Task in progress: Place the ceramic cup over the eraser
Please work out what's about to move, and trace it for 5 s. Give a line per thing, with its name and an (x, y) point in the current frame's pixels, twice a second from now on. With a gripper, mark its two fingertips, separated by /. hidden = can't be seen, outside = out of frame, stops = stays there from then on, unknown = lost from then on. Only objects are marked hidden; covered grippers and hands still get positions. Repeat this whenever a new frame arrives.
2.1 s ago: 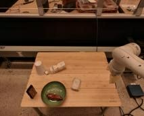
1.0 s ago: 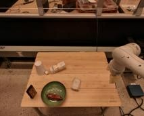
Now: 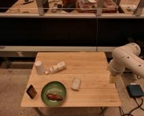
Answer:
robot's right gripper: (111, 81)/(107, 68) (90, 69)/(87, 56) (79, 63)/(77, 50) (75, 63)/(73, 50) (57, 64)/(55, 51) (48, 65)/(46, 52) (48, 64)/(47, 51) (42, 63)/(41, 51) (38, 64)/(38, 53) (37, 67)/(37, 57) (36, 70)/(35, 60)

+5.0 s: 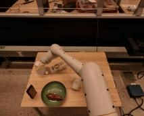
white ceramic cup: (40, 68) (40, 68) (40, 65) (38, 68) (35, 71) (32, 76) (25, 82) (24, 83) (26, 84) (28, 88) (30, 91)
robot's right gripper: (36, 70)/(35, 60) (35, 66)/(34, 62) (34, 61)/(34, 60) (31, 60)/(30, 59) (28, 67)/(28, 66) (22, 76)/(22, 75) (18, 79)/(17, 78) (15, 82)/(14, 81) (18, 81)/(17, 80) (22, 83)/(21, 82) (24, 93)/(20, 89)

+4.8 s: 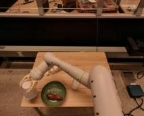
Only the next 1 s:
robot's right gripper: (22, 88)/(21, 87) (28, 94)/(19, 86) (32, 95)/(19, 84)

